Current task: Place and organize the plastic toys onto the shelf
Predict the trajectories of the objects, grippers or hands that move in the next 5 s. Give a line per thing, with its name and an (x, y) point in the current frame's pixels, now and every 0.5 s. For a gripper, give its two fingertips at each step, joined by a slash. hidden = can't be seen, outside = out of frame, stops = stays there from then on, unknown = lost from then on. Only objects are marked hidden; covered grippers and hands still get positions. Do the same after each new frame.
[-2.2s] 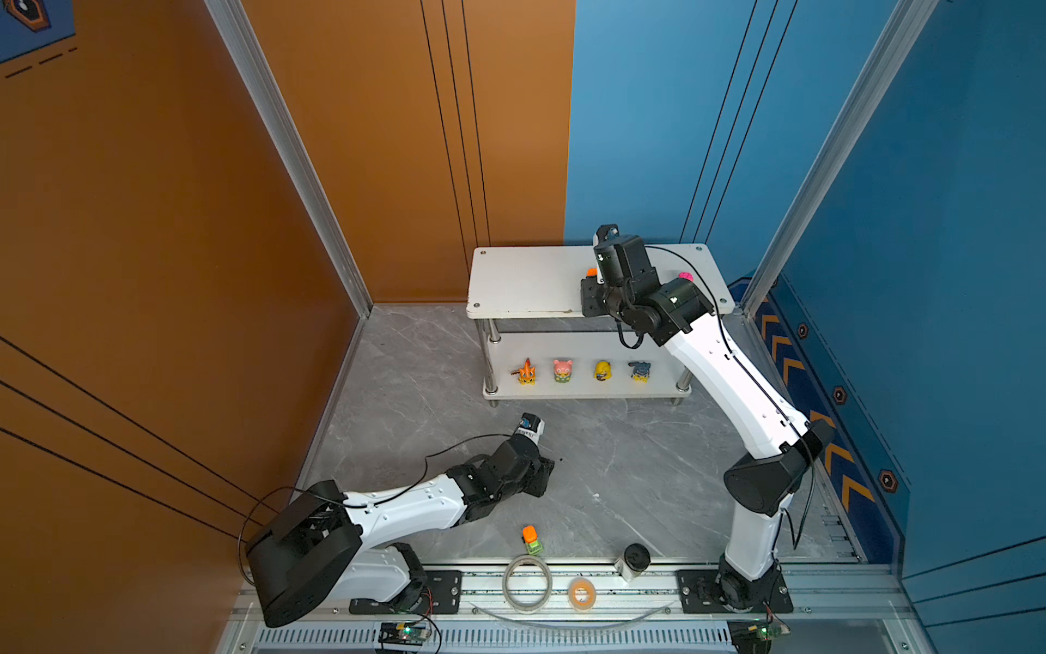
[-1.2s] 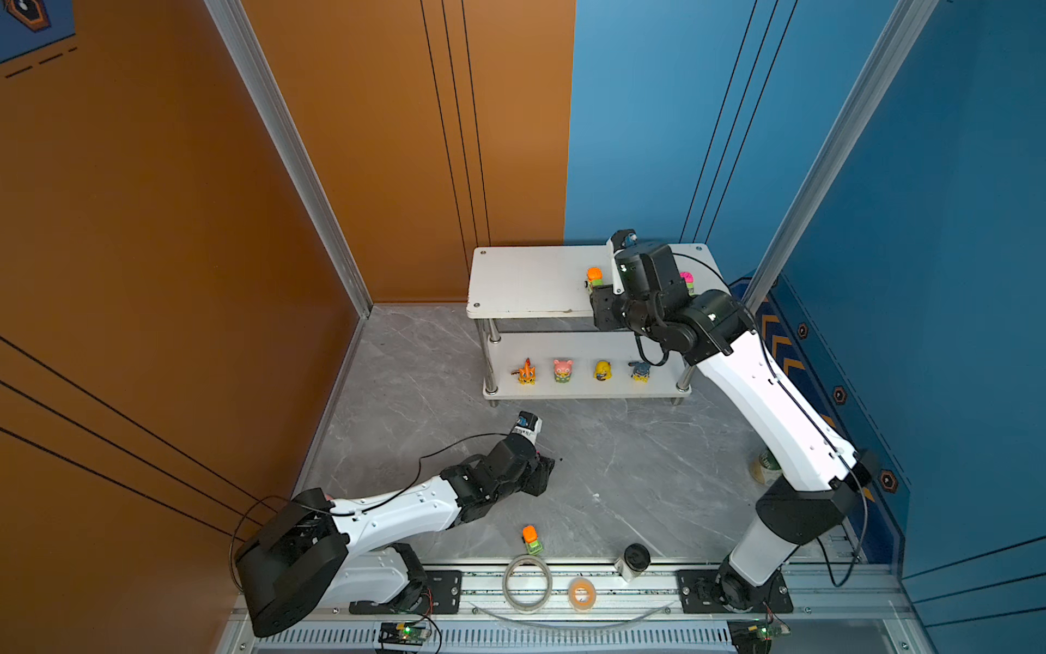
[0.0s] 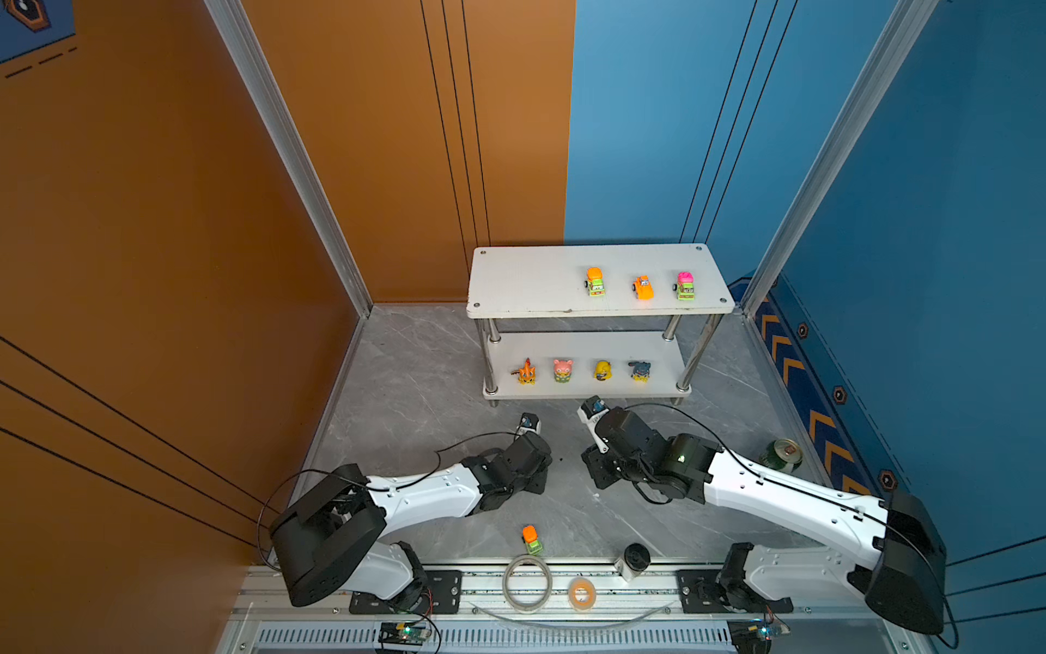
robot's left gripper: (531, 462)/(543, 465) (510, 470)/(524, 472) (496, 461)/(505, 461) (487, 463)/(497, 463) (488, 465)/(498, 464) (490, 466)/(502, 465) (527, 452)/(528, 452) (537, 454)/(538, 454) (527, 469)/(528, 469) (543, 443)/(544, 443) (540, 448)/(541, 448)
robot's right gripper: (583, 458)/(590, 454) (566, 463)/(572, 459) (534, 466)/(534, 466) (533, 463)/(534, 462) (533, 461)/(534, 461) (533, 479)/(533, 479) (561, 438)/(562, 438) stops

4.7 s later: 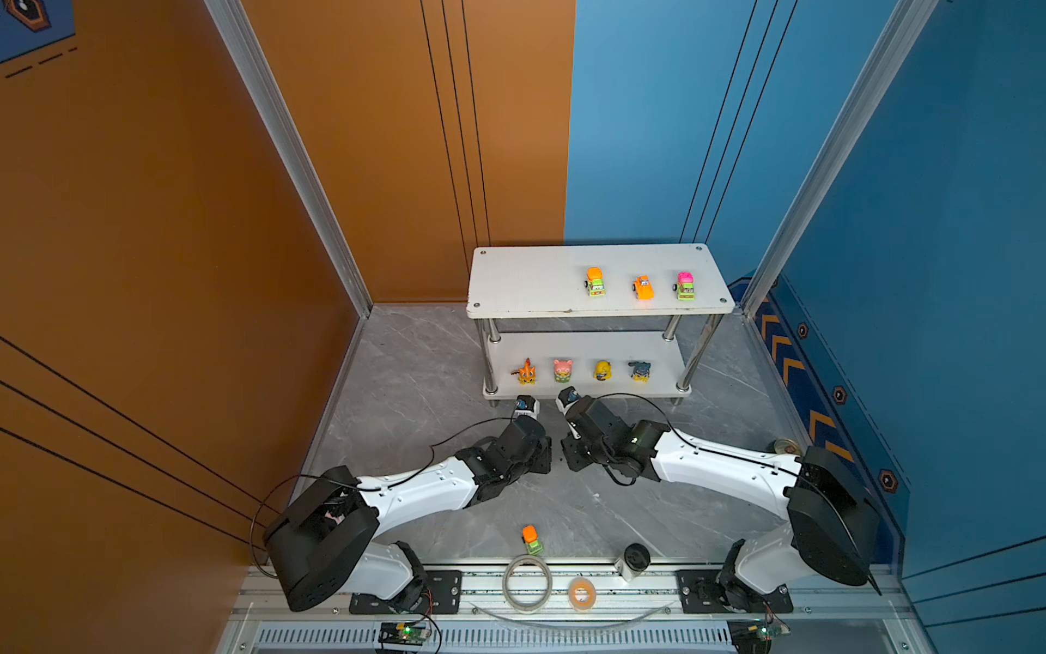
robot's left gripper: (545, 443)/(546, 443) (534, 457)/(535, 457) (517, 469)/(518, 469) (526, 450)/(527, 450) (537, 453)/(537, 453) (534, 457)/(535, 457) (510, 479)/(511, 479) (500, 450)/(501, 450) (500, 442)/(501, 442) (502, 441)/(525, 442) (520, 441)/(520, 441)
robot's right gripper: (567, 441)/(568, 441) (568, 442)/(568, 441) (566, 444)/(567, 443) (555, 460)/(555, 460) (570, 441)/(570, 441) (572, 436)/(573, 436) (568, 439)/(569, 439) (534, 479)/(534, 478) (537, 467)/(538, 467) (540, 436)/(540, 436) (525, 479)/(525, 479)

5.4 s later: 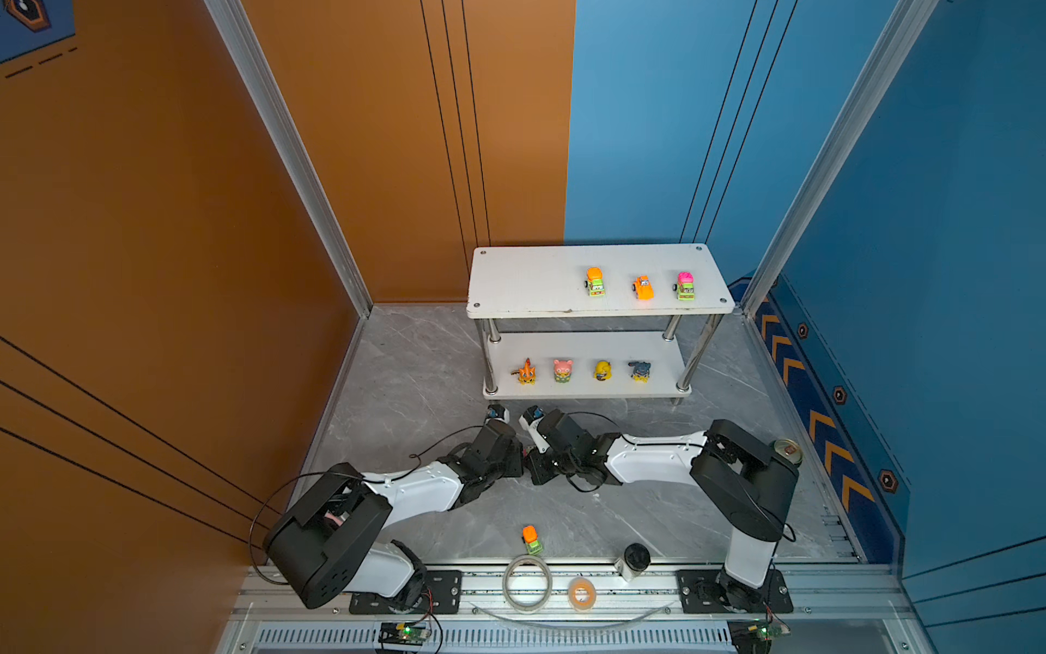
robot's left gripper: (517, 452)/(518, 452) (519, 452)/(520, 452) (527, 439)/(532, 439) (519, 444)/(544, 446) (536, 441)/(547, 444) (538, 437)/(548, 440) (535, 336)/(548, 339) (563, 282)/(576, 285) (547, 279)/(559, 281) stops
robot's right gripper: (524, 463)/(525, 463) (548, 444)/(548, 444) (549, 452)/(549, 452) (548, 438)/(549, 438) (565, 440)/(565, 440) (578, 438)/(579, 438) (590, 451)/(590, 451) (592, 464)/(593, 464) stops

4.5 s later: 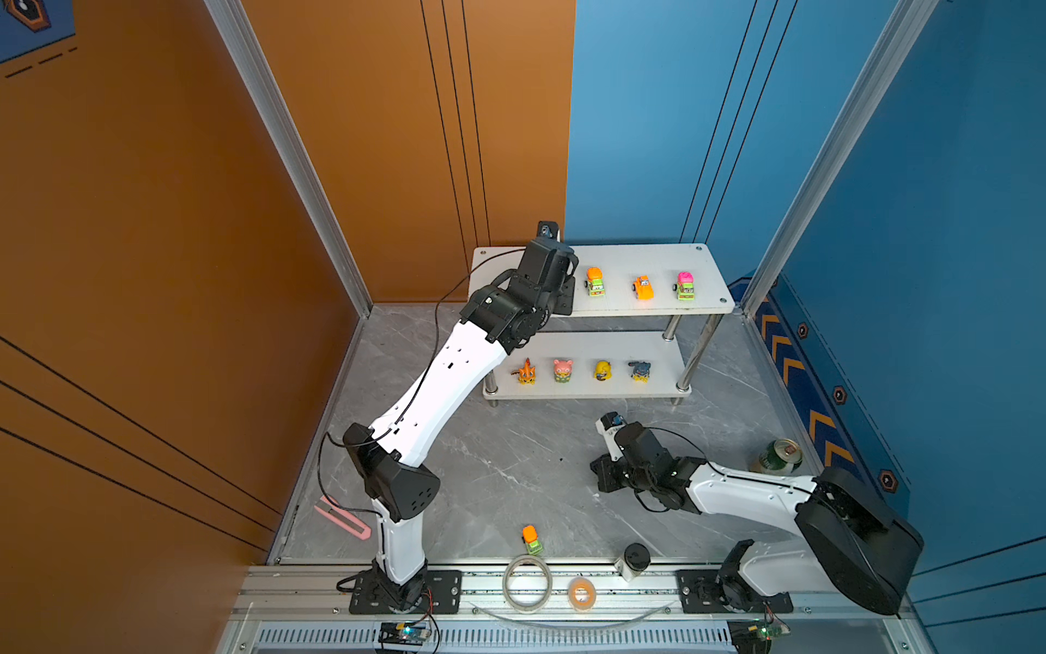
orange and green toy car: (531, 538) (531, 538) (531, 538) (531, 538) (531, 538) (531, 538) (525, 530) (509, 511) (504, 500) (500, 492) hidden
robot's left gripper: (548, 280)/(560, 281) (542, 283)/(555, 283) (542, 282)/(555, 282) (535, 275)/(564, 275) (515, 318)/(530, 320) (473, 458)/(486, 460) (447, 464)/(463, 462) (448, 466)/(464, 464) (448, 468)/(465, 465) (455, 477)/(478, 475) (508, 491)/(509, 491)
robot's right gripper: (591, 467)/(592, 467) (591, 470)/(592, 470) (593, 473)/(593, 472) (593, 473)/(594, 473) (598, 466)/(599, 466) (557, 521)/(568, 505) (525, 538)/(539, 517) (510, 519)/(518, 510) (500, 498)/(507, 493) (515, 486)/(530, 477) (573, 442)/(574, 441)

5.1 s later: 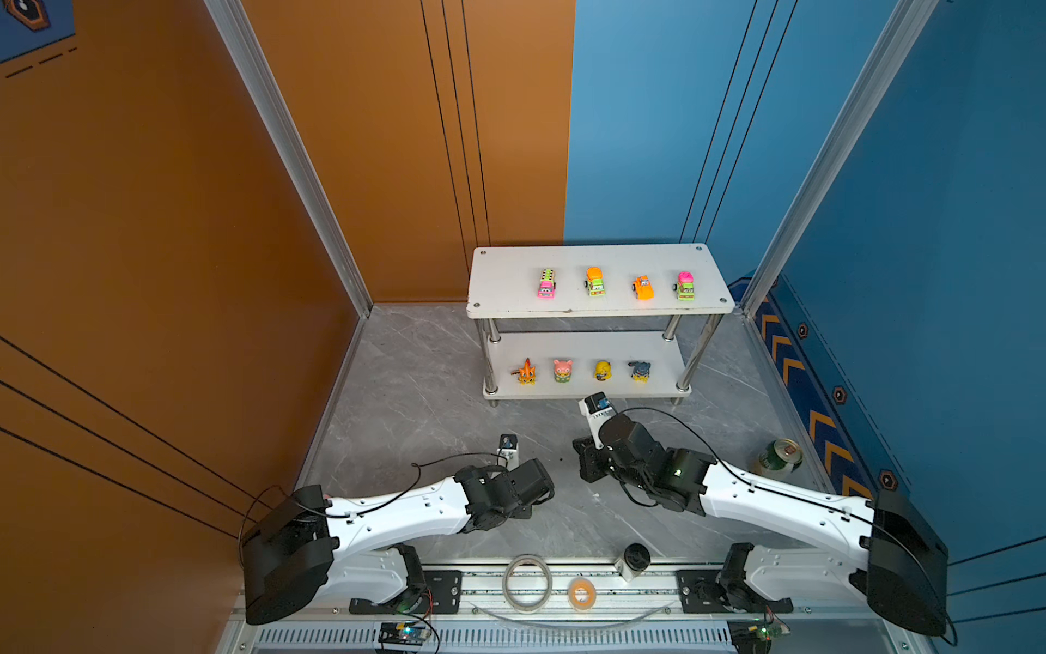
orange and green toy car: hidden (544, 522) hidden (562, 531) (565, 531) hidden hidden hidden hidden hidden hidden
robot's left gripper: (513, 492)/(514, 492) (520, 502)/(521, 502) (528, 512)/(529, 512) (544, 518)/(544, 518) (536, 493)/(536, 493) (482, 473)/(483, 472) (473, 479)/(474, 479) (466, 482)/(484, 478) (500, 468)/(526, 467) (518, 466)/(559, 471) (525, 469)/(549, 468)
robot's right gripper: (574, 445)/(574, 444) (550, 481)/(551, 481) (555, 481)/(556, 481) (563, 497)/(563, 497) (576, 518)/(587, 507) (563, 542)/(575, 521) (545, 500)/(552, 492) (524, 470)/(537, 464) (550, 442)/(571, 436) (603, 437)/(626, 435) (615, 441)/(637, 440)

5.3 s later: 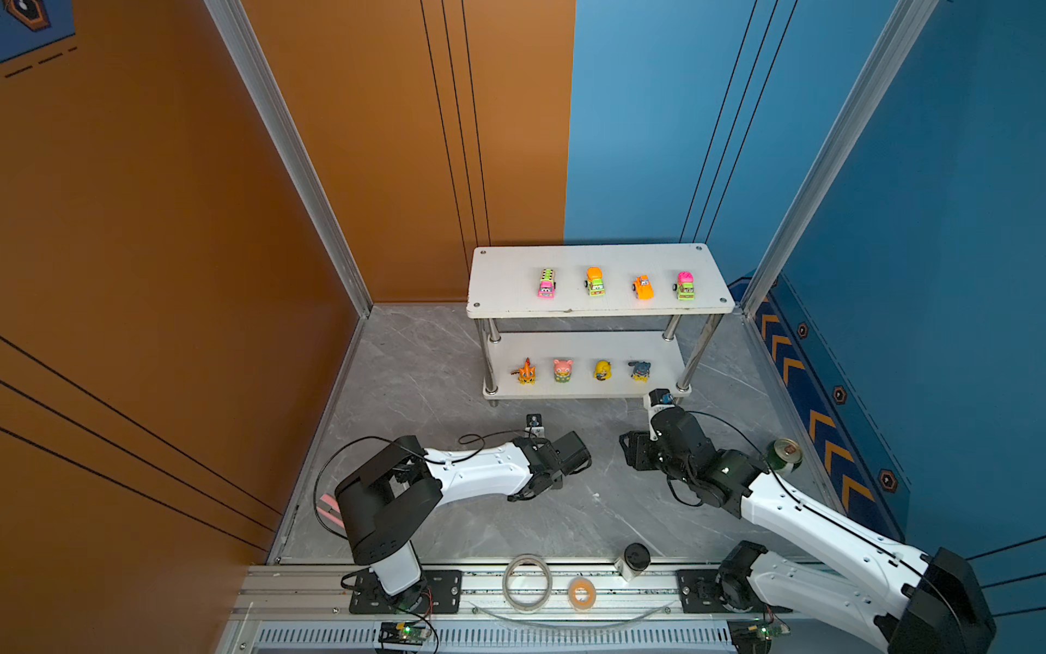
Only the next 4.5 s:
robot's left gripper: (526, 471)/(547, 469) (532, 465)/(542, 465) (531, 421)/(542, 422) (503, 305)/(516, 306) (500, 272)/(512, 273) (499, 281)/(511, 281) (496, 282)/(508, 282) (488, 282)/(510, 282) (491, 282)/(508, 282) (497, 283)/(509, 283)
robot's right gripper: (620, 440)/(642, 439) (620, 443)/(641, 442) (618, 447)/(639, 446) (607, 459)/(626, 457) (600, 467)/(618, 464) stops

